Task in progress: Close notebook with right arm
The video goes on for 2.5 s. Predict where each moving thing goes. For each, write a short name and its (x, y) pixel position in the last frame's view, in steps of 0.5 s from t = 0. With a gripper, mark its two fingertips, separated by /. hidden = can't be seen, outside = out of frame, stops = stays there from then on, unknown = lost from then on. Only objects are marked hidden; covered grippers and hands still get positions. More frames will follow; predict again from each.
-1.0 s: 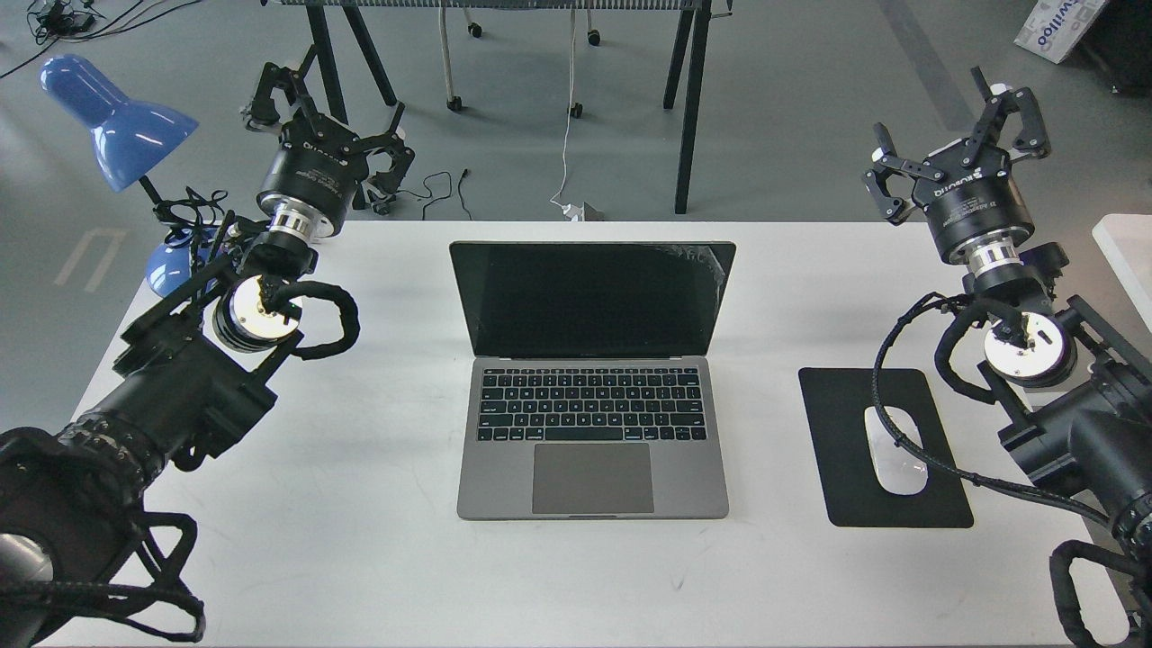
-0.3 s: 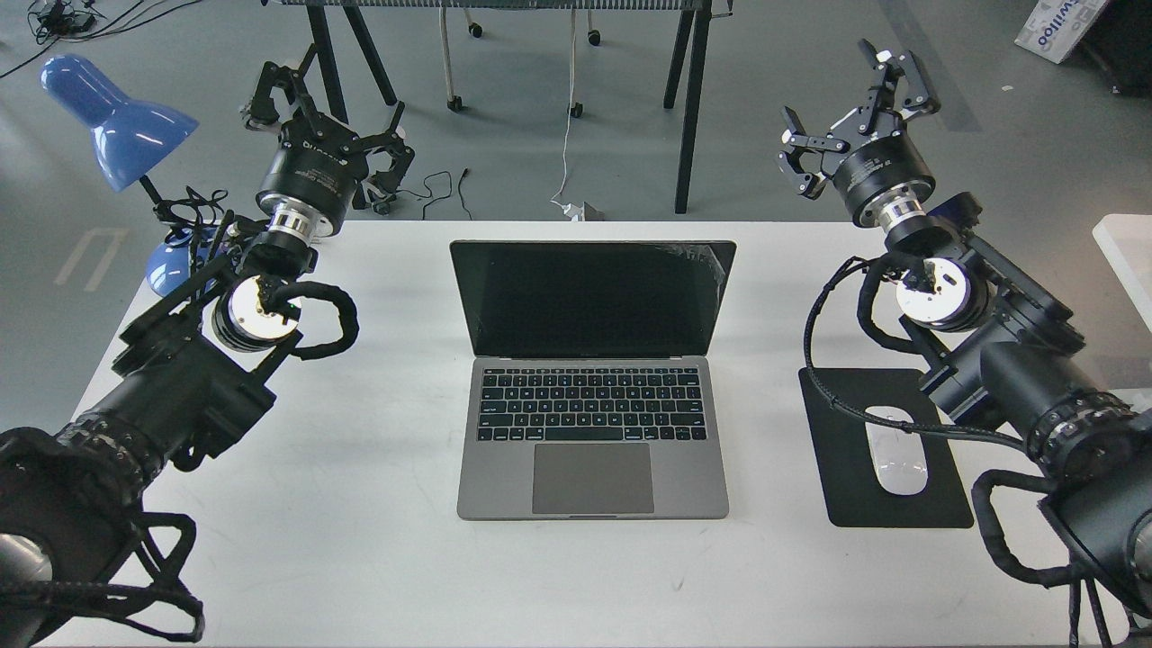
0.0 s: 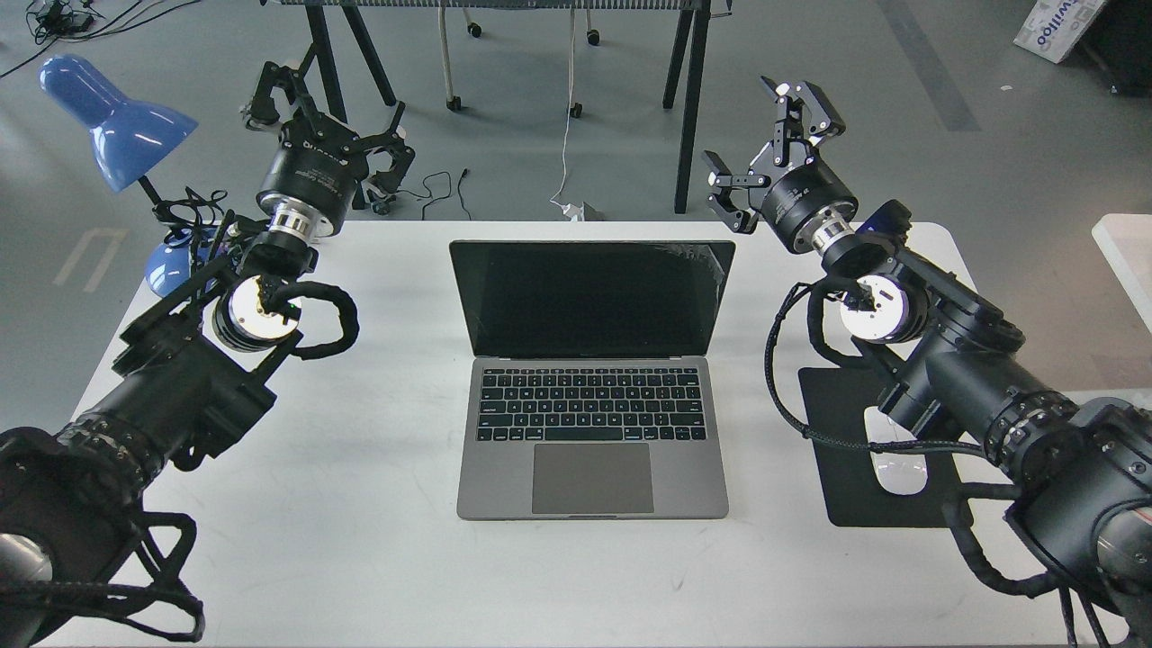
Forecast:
grey laptop: (592, 380) (594, 405) (592, 435) stops
robot's right gripper: (758, 84)/(707, 151) (744, 151)/(698, 221) (739, 234)/(702, 305) (705, 346)/(693, 413) (707, 373)/(700, 438) (701, 376)/(694, 441)

